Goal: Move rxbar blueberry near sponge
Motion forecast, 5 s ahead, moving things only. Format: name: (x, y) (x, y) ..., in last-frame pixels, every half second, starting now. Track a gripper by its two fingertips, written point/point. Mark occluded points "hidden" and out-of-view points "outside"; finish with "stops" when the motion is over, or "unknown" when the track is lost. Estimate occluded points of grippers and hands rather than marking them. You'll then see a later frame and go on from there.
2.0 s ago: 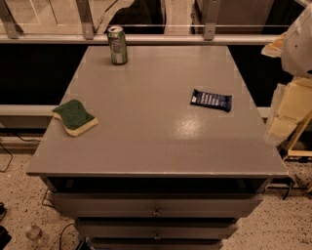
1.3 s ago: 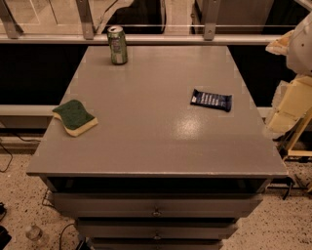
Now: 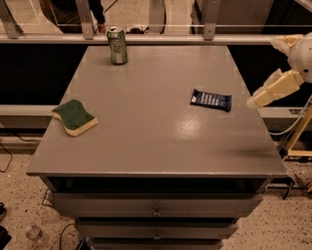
white robot gripper with yellow fingers: (250, 104)/(273, 41) (234, 108)/(248, 52) (223, 110)/(233, 61) (220, 112)/(230, 64) (219, 112)/(228, 66) (218, 114)/(227, 70) (217, 117)/(227, 73) (216, 118)/(225, 75) (214, 121)/(223, 79) (214, 121)/(222, 82) (212, 120)/(218, 84)

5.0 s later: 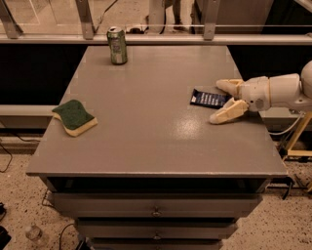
dark blue rxbar blueberry bar: (211, 100) (210, 100) (208, 102) (208, 102) (207, 99) (202, 95) (192, 95) (169, 102) (148, 114) (127, 128) (115, 134)
white robot gripper with yellow fingers: (212, 120)/(218, 84) (208, 113)/(212, 88) (207, 106)/(209, 92) (207, 106)/(208, 92) (206, 104)/(207, 88) (201, 101)/(204, 84) (190, 102)/(194, 83) (166, 109)/(171, 89) (143, 122)/(149, 101) (121, 136)/(126, 115) (108, 142)/(113, 120)

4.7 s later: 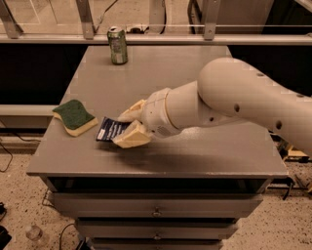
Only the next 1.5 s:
dark blue rxbar blueberry bar: (120, 132) (112, 134) (108, 135) (111, 139)
white robot gripper with yellow fingers: (114, 140)/(119, 118) (105, 143)/(109, 120) (100, 144)/(105, 121) (100, 143)/(106, 114)

